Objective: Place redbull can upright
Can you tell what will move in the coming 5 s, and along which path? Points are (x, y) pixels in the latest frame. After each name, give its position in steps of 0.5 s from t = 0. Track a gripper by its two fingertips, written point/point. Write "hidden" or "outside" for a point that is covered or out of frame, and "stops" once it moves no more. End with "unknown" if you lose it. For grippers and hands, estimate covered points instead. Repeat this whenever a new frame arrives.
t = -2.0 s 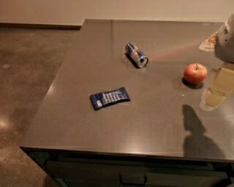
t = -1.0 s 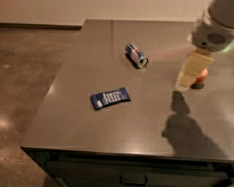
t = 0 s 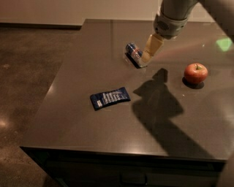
blue and silver Red Bull can: (137, 55) (136, 55) (136, 55) (136, 55) (137, 55) (136, 55) (137, 54) (134, 47) (134, 36) (134, 31) (136, 29)
robot gripper: (143, 64)/(173, 37) (135, 61)/(169, 39) (129, 60)/(165, 42) (126, 61)/(161, 45) (123, 61)/(158, 48) (126, 62)/(150, 51) (132, 59)/(146, 49) (130, 51)/(144, 43) (131, 43)/(142, 34) (135, 39)/(139, 28) (140, 37)/(139, 26)

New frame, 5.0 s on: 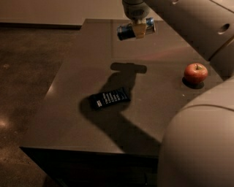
blue and silver Red Bull can: (136, 29) (140, 31) (144, 34) (145, 35) (144, 36) (143, 32) (141, 29) (138, 30) (135, 32) (133, 33) (133, 35)
robot gripper: (140, 37)/(139, 26) (146, 37)/(138, 27) (151, 37)/(139, 29) (153, 37)/(138, 31) (153, 38)/(138, 32) (150, 33)/(136, 28) (148, 28)/(133, 26) (144, 28)/(130, 27) (141, 30)/(127, 30) (139, 31)/(125, 32) (139, 34)/(124, 34)

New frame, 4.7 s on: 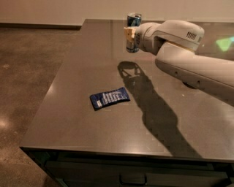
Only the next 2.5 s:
blue and silver Red Bull can: (133, 33) (132, 37) (131, 41) (130, 46) (128, 49) (127, 49)
robot gripper: (139, 31)/(125, 32) (138, 35)/(124, 35) (138, 39)/(123, 40) (137, 43)/(122, 45) (136, 45)/(121, 48) (135, 45)/(119, 48)

